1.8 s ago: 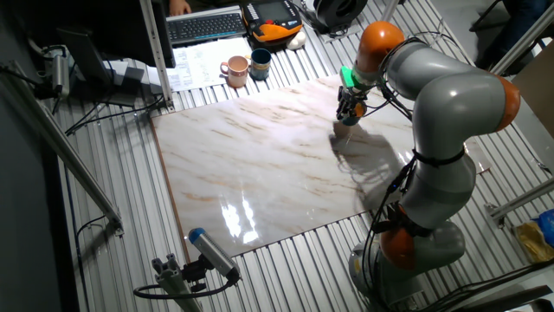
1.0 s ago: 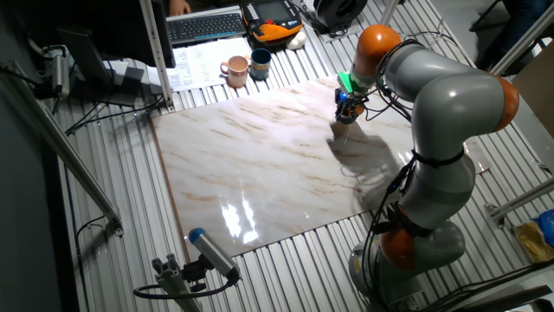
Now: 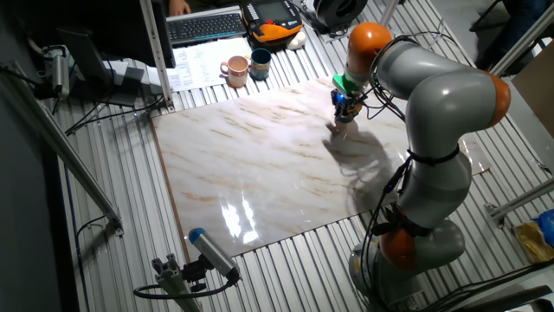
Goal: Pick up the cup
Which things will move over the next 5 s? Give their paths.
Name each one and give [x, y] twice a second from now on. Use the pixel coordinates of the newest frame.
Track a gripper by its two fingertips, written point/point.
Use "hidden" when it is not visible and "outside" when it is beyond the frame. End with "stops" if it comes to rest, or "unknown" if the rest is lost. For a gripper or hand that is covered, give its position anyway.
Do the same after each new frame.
blue cup with orange interior: [347, 109] [345, 109] [342, 109] [341, 109] [340, 109] [339, 108] [338, 109] [336, 110] [333, 111] [329, 114] [327, 116]
gripper: [338, 117]/[342, 115] [337, 117]/[341, 115] [337, 117]/[340, 114] [337, 117]/[340, 114] [337, 117]/[339, 113] [338, 116]/[339, 113] [338, 117]/[339, 113] [336, 118]/[337, 114] [334, 119]/[334, 116] [331, 121]/[332, 118] [328, 123]/[329, 119]

